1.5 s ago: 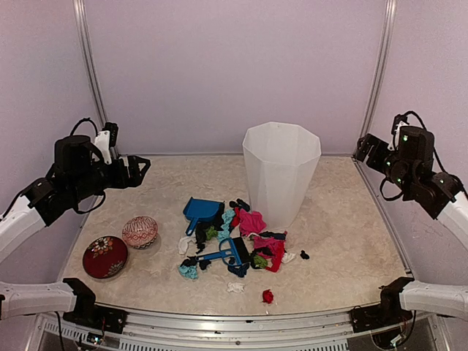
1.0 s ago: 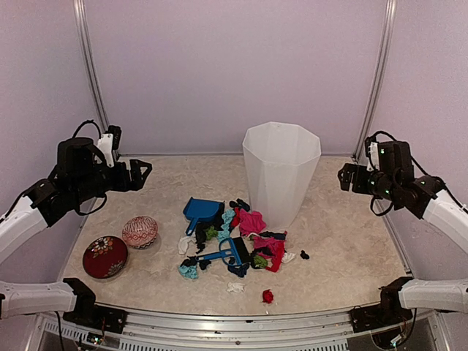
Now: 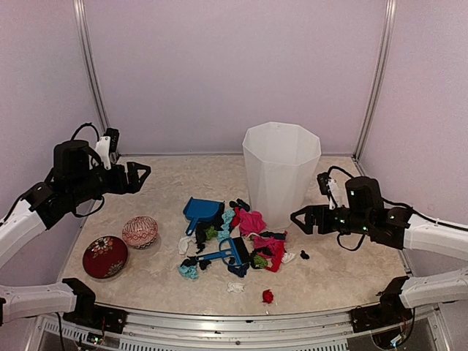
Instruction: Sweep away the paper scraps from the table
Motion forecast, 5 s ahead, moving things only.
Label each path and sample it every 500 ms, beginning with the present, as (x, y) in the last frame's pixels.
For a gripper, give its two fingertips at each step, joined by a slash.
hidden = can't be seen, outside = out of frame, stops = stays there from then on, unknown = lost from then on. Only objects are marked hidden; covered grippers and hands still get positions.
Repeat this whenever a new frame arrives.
white translucent bin: (281, 174) (278, 172) (276, 169) (273, 166) (280, 170) (280, 170) (282, 159) (283, 154) stops
robot's left gripper: (125, 169)/(149, 169) (122, 168)/(146, 168) (122, 167)/(146, 167) (123, 168)/(146, 168) (122, 168)/(146, 168) (122, 168)/(146, 168) (123, 169)/(147, 169) (125, 171)/(149, 171) (135, 180)/(161, 181) (145, 192)/(172, 194) (141, 190)/(168, 195)
robot's right gripper: (291, 217)/(312, 214) (281, 210)/(307, 208) (272, 194)/(300, 194) (269, 188)/(297, 187) (274, 203)/(301, 204) (274, 207)/(300, 208) (277, 195)/(302, 198) (278, 189)/(302, 193) (282, 197)/(306, 197) (261, 226)/(281, 217) (229, 252)/(242, 242)

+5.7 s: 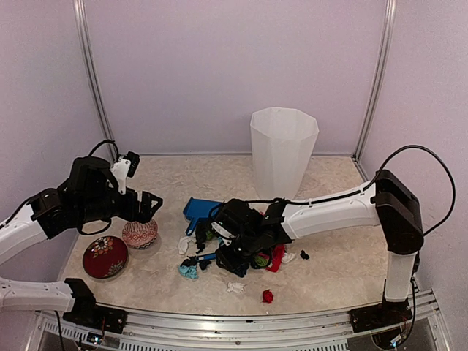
blue hand brush: (229, 253) (229, 253) (230, 252) (236, 238) (232, 237) (226, 243) (223, 248) (224, 247) (223, 237) (217, 214) (203, 197)
navy curved scrap: (238, 269) (238, 269) (239, 269) (245, 258) hidden hidden (237, 255) (238, 254) (239, 258) (241, 265) (241, 265)
pink scrap: hidden (252, 222) (253, 221) hidden hidden (263, 218) stops
robot's left gripper: (135, 194)/(162, 201) (135, 192)/(161, 199) (134, 192)/(160, 198) (136, 191)/(162, 198) (156, 189)/(179, 194) (192, 210)/(206, 213) (210, 236)/(220, 238) (216, 240)/(220, 241) (219, 238)/(219, 238) (209, 210)/(210, 210) (198, 198)/(198, 198)
robot's right gripper: (218, 265)/(228, 259) (220, 268)/(227, 263) (225, 265)/(225, 265) (235, 248)/(235, 248) (242, 253)/(242, 253) (236, 259)/(236, 259) (235, 257)/(235, 257) (237, 256)/(237, 256) (239, 257)/(236, 250) (249, 235)/(249, 215) (262, 216)/(275, 198)

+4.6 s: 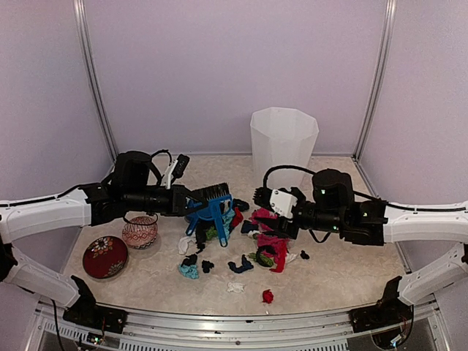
blue hand brush: (214, 206) (199, 193) (191, 186) (189, 180) (189, 179) (194, 190) (203, 210) (207, 228) (204, 241) stops
robot's left gripper: (206, 204)/(206, 204) (192, 195)/(192, 195) (181, 196)/(181, 195) (176, 187)/(176, 186) (178, 187)/(178, 187) (181, 188)/(178, 187) (171, 185)/(177, 186) (188, 213)/(192, 220) (197, 231)/(196, 243) (200, 240)/(199, 244) (200, 241)/(200, 242)
robot's right gripper: (255, 218)/(260, 201) (262, 218)/(274, 203) (236, 222)/(244, 209) (221, 208)/(221, 202) (216, 208)/(215, 206) (217, 207)/(217, 207) (235, 209)/(235, 209) (240, 235)/(240, 235) (236, 244)/(236, 243) stops

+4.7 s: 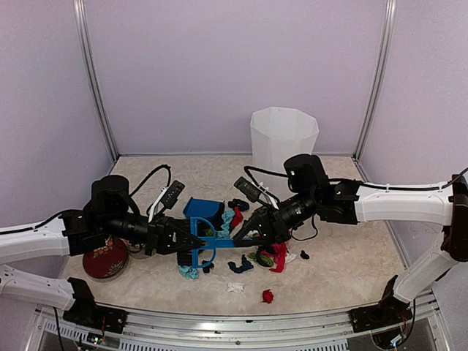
blue hand brush: (203, 243) (202, 237) (203, 230) (206, 225) (206, 225) (208, 224) (225, 212) (255, 195) (259, 203) (260, 208) (262, 210)
robot's left gripper: (200, 242)/(200, 242) (201, 236)/(201, 236) (200, 230)/(200, 230) (205, 225)/(204, 225) (205, 225)/(205, 226) (205, 223)/(205, 227) (190, 214)/(201, 218) (179, 205)/(205, 202) (169, 206)/(199, 205) (175, 210)/(201, 211) (178, 217)/(201, 220)
robot's right gripper: (235, 243)/(235, 243) (238, 238)/(237, 230) (239, 223)/(238, 219) (233, 219)/(232, 216) (232, 217)/(232, 217) (232, 218)/(232, 218) (245, 205)/(245, 205) (277, 193)/(277, 193) (274, 202)/(275, 202) (278, 204)/(278, 204) (279, 206)/(280, 206)

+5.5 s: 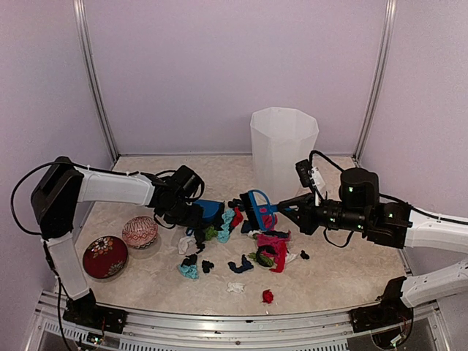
blue hand brush: (262, 210) (262, 211) (262, 212) (258, 214) (252, 216) (236, 215) (231, 214) (242, 211) (258, 207) (273, 203) (280, 203)
blue dustpan: (202, 212) (202, 211) (201, 209) (200, 197) (199, 180) (205, 172) (214, 172) (211, 171) (209, 197) (214, 248) (206, 283)
green scrap: (211, 233) (210, 233) (209, 233) (207, 233) (204, 233) (209, 237) (216, 244) (218, 248) stops
robot's left gripper: (183, 221)/(201, 223) (191, 221)/(199, 222) (193, 219)/(197, 220) (188, 202)/(193, 203) (189, 198)/(194, 199) (194, 186)/(199, 186) (206, 192)/(210, 192) (203, 186)/(207, 186) (186, 205)/(191, 205) (196, 262)/(200, 265) (191, 305)/(195, 308)
robot's right gripper: (279, 207)/(279, 206) (279, 208)/(279, 207) (279, 208)/(279, 208) (279, 208)/(279, 208) (275, 210)/(275, 209) (252, 209)/(252, 209) (245, 209)/(245, 209) (258, 208)/(258, 208) (274, 206)/(274, 205) (293, 199)/(294, 199) (294, 202)/(295, 202)

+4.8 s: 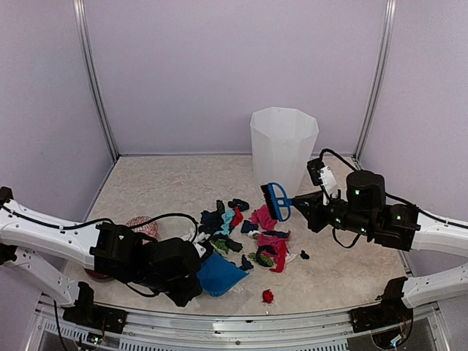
blue hand brush: (281, 202) (280, 205) (280, 207) (283, 208) (281, 208) (278, 209) (275, 210) (274, 209) (273, 211) stops
blue dustpan: (217, 276) (193, 291) (180, 297) (196, 273) (210, 253) stops
light blue crumpled scrap: hidden hidden (188, 271) hidden hidden hidden (202, 249) stops
small black scrap: hidden hidden (190, 260) hidden hidden hidden (209, 245) stops
small black scrap: hidden hidden (208, 265) (213, 259) (216, 252) (215, 254) stops
long white scrap: (188, 241) (188, 241) (188, 240) (190, 238) hidden hidden (193, 230) stops
robot's left gripper: (195, 288)/(199, 291) (173, 321)/(178, 324) (160, 307)/(165, 308) (184, 283)/(189, 285) (192, 263)/(199, 266) (177, 262)/(198, 272) (172, 266)/(201, 278) (169, 263)/(198, 271) (175, 266)/(202, 275) (185, 269)/(204, 277) (186, 272)/(201, 277)
robot's right gripper: (294, 201)/(295, 200) (294, 203)/(294, 203) (295, 206)/(296, 205) (299, 207)/(299, 207) (297, 207)/(297, 207) (291, 208)/(292, 208) (289, 208)/(290, 208) (289, 208)/(289, 207) (288, 208)/(289, 208) (286, 210)/(287, 210) (285, 213)/(285, 212)

